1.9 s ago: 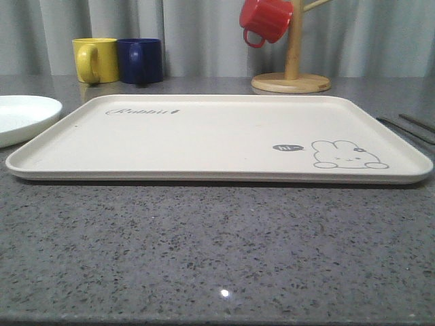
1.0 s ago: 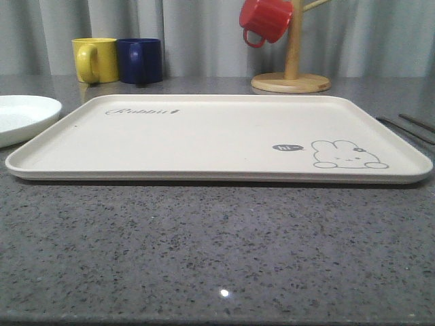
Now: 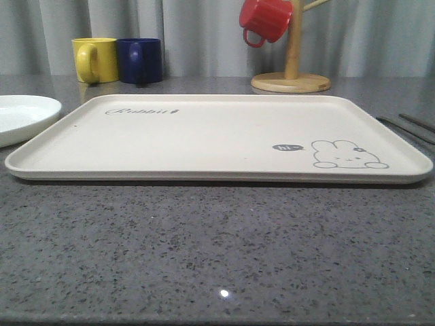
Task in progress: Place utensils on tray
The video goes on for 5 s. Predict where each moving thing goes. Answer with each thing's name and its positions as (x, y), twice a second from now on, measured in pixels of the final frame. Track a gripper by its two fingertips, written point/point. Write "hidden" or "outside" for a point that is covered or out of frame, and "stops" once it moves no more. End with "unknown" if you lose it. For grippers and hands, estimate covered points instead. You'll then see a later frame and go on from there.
white plate: (14, 120) (14, 120) (14, 120) (13, 120) (19, 109) (53, 60) (105, 64) (143, 124) (145, 130) stops
robot's left gripper: outside outside outside outside outside outside outside (55, 56)/(58, 56) (43, 27)/(68, 22) outside outside

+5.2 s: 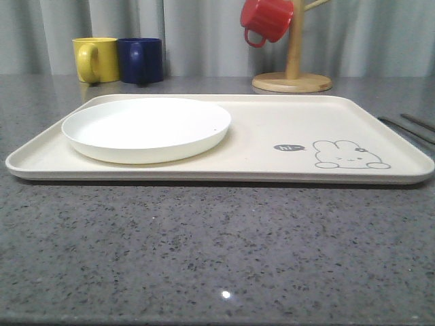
metal fork: (416, 134) (416, 134) (416, 134) (416, 134) (416, 134) (417, 134) (417, 134) (409, 111) (387, 55) (298, 88) (278, 134)
robot's right gripper: outside outside outside outside (423, 101)/outside (412, 116)/outside (416, 124)/(431, 126) (424, 100)/(429, 101) (358, 34)/(363, 35) (276, 63)/(280, 65) (260, 109)/(265, 110)

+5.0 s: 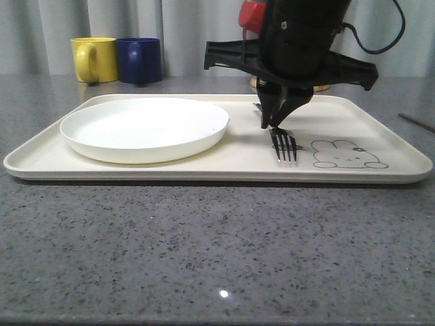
pair of metal chopsticks: (428, 128) (428, 128) (428, 128) (428, 128) (428, 128) (428, 117) (428, 103) (384, 79) (321, 117) (318, 135) (318, 138)
robot's right gripper: (260, 109)/(265, 110) (249, 113)/(269, 116) (269, 44)/(306, 50) (414, 27)/outside outside (421, 121)/outside (434, 110)/outside (356, 50)/(365, 52) (304, 88)/(311, 89) (300, 105)/(308, 106) (290, 111)/(317, 116)

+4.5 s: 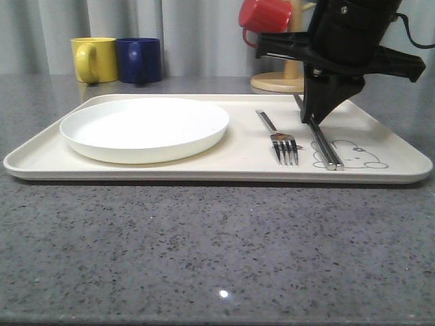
metal spoon: hidden hidden hidden hidden hidden hidden hidden (409, 68) (373, 123) (363, 141) (360, 143)
robot's right gripper: (300, 105)/(308, 106) (290, 111)/(317, 116) (374, 60)/(407, 61) outside outside outside outside (396, 49)/(402, 49) (342, 103)/(348, 104) (335, 114)/(351, 116) (360, 60)/(390, 62)

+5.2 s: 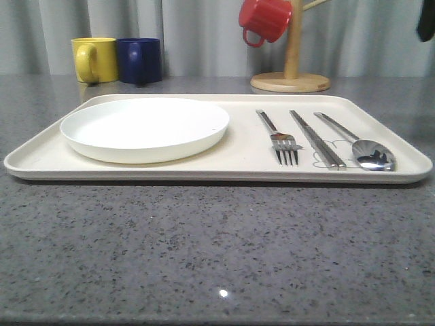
robot's right gripper: (426, 15)/outside outside outside outside outside outside outside stops

